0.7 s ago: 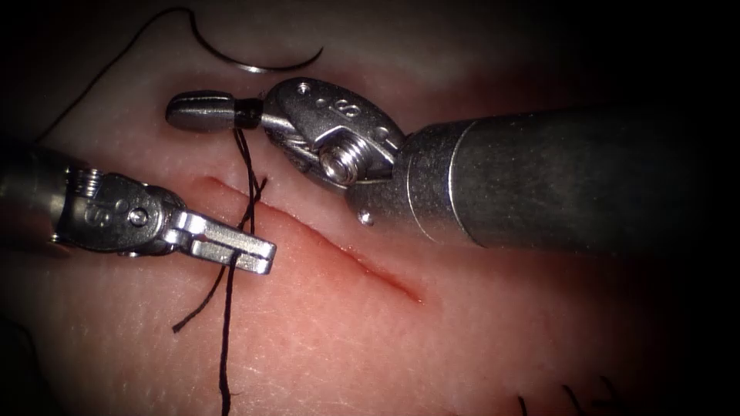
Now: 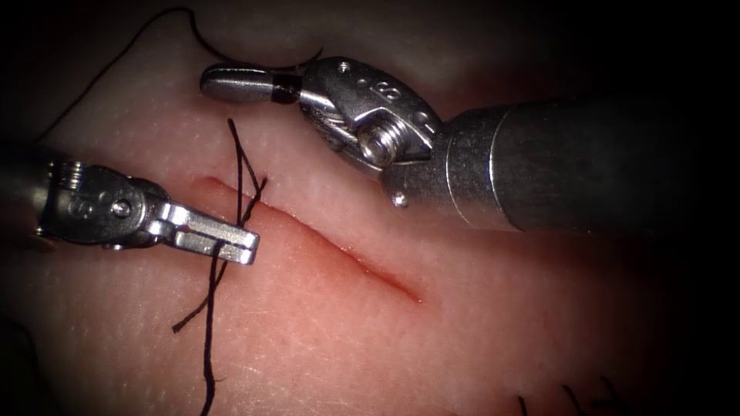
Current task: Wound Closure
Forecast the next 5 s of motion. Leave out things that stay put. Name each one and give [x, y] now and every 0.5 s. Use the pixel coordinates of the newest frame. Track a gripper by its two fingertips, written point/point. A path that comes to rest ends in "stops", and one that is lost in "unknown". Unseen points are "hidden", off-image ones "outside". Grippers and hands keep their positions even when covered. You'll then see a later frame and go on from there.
black suture thread: [212, 228] [194, 226] [190, 226] [197, 225] [203, 223] [204, 216] [203, 210] [186, 201] [173, 191] [171, 192] [169, 195]
left gripper: [258, 242]/[253, 258] [236, 225]/[232, 242] [233, 220]/[230, 238] [245, 220]/[242, 237] [255, 214]/[252, 232] [248, 194]/[246, 210] [240, 180]/[239, 194] [224, 158]/[224, 171] [227, 155]/[227, 169] [234, 156]/[234, 170] [242, 152]/[241, 163]
right gripper: [201, 76]/[201, 86] [260, 122]/[260, 133] [229, 159]/[229, 169] [187, 157]/[188, 166] [154, 141]/[155, 150] [149, 111]/[151, 122] [164, 89]/[166, 100] [193, 102]/[194, 112] [218, 119]/[219, 128] [228, 151]/[231, 160] [191, 195]/[195, 205]

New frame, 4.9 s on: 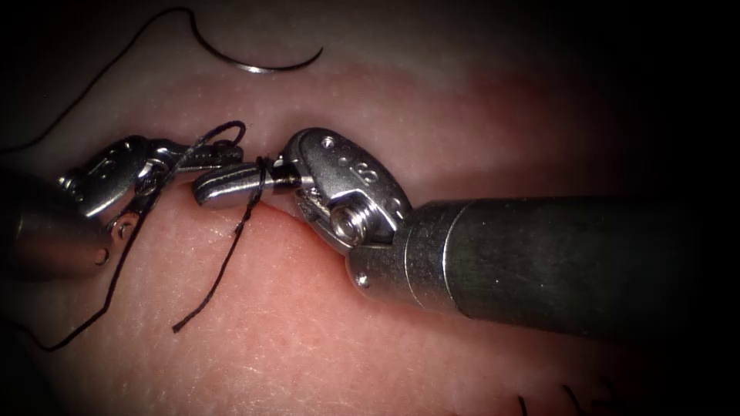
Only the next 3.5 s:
black suture thread: [169, 194] [167, 198] [167, 201] [166, 201] [162, 202] [157, 206] [153, 210] [152, 212]
left gripper: [242, 150]/[242, 162] [241, 157]/[240, 170] [240, 162]/[239, 175] [238, 160]/[237, 174] [233, 153]/[232, 167] [230, 151]/[229, 165] [224, 158]/[222, 172] [220, 162]/[218, 176]
right gripper: [193, 186]/[197, 196] [183, 230]/[189, 241] [188, 262]/[196, 271] [192, 265]/[216, 289] [173, 269]/[222, 316] [170, 302]/[209, 336] [176, 330]/[189, 342] [184, 337]/[190, 341]

